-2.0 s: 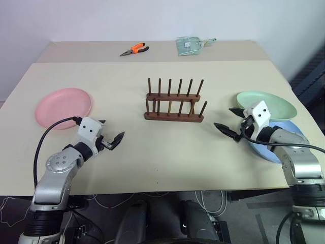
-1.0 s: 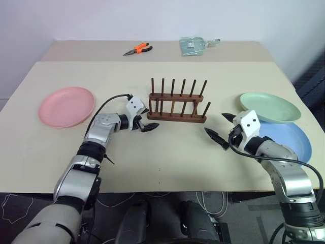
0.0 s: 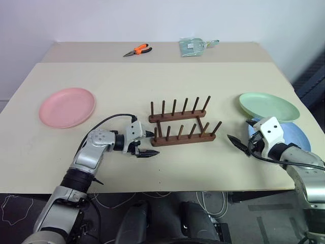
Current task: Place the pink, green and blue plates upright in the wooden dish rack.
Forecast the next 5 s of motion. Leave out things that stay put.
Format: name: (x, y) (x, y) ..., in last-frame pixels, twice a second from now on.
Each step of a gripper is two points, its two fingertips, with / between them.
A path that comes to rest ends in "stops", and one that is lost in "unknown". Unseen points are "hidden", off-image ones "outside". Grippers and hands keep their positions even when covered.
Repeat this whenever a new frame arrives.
wooden dish rack: (183, 125) (185, 125) (184, 112) (180, 104) stops
pink plate: (67, 107) (67, 107) (67, 107) (67, 107) (69, 107) (91, 90) (153, 38) (177, 53) (225, 32) (217, 62) (214, 73)
left gripper: (155, 134)/(160, 152) (161, 150)/(163, 155) (149, 129)/(154, 133) (109, 113)/(125, 121) (52, 117)/(55, 125) (71, 104)/(73, 107) (123, 44)/(125, 48) (150, 51)/(152, 54) (109, 63)/(127, 70) (159, 113)/(169, 126) (161, 117)/(171, 131)
right gripper: (227, 135)/(245, 120) (208, 145)/(213, 141) (197, 137)/(203, 131) (186, 141)/(200, 123) (181, 142)/(194, 124) (180, 131)/(192, 110) (172, 95)/(181, 68) (180, 85)/(179, 80) (214, 58)/(226, 57) (210, 73)/(218, 73) (231, 93)/(242, 87)

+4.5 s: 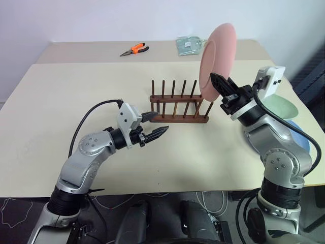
pink plate: (217, 62) (214, 73) (211, 84) (210, 88) stops
green plate: (269, 107) (269, 107) (269, 107) (274, 100) (258, 85) (212, 63) (191, 69) (185, 87) stops
blue plate: (280, 141) (280, 141) (280, 140) (280, 139) (280, 138) (280, 138) (280, 138) (280, 138) (280, 138) (280, 138) (278, 62)
left gripper: (159, 113)/(169, 126) (161, 117)/(171, 131) (164, 121)/(173, 135) (165, 124)/(173, 138) (157, 123)/(167, 135) (140, 117)/(151, 128) (137, 119)/(148, 129) (144, 126)/(155, 137) (148, 128)/(158, 139) stops
right gripper: (210, 73)/(218, 73) (231, 93)/(242, 87) (252, 113)/(265, 101) (267, 117)/(275, 109) (253, 102)/(257, 98) (208, 73)/(214, 72) (185, 71)/(196, 70) (190, 85)/(208, 81) (241, 99)/(262, 91) (247, 127)/(260, 120) (256, 63)/(263, 62)

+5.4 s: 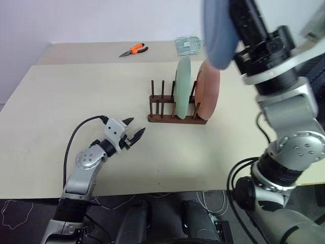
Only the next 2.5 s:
blue plate: (222, 13) (158, 69) (161, 76) (160, 85) stops
left gripper: (134, 118)/(146, 128) (130, 122)/(142, 131) (132, 122)/(144, 132) (135, 125)/(147, 135) (134, 126)/(146, 136) (123, 126)/(135, 135)
right gripper: (228, 0)/(236, 0) (156, 47)/(162, 47) (158, 50)/(164, 50) (151, 42)/(165, 48) (197, 38)/(219, 26) (239, 127)/(255, 117)

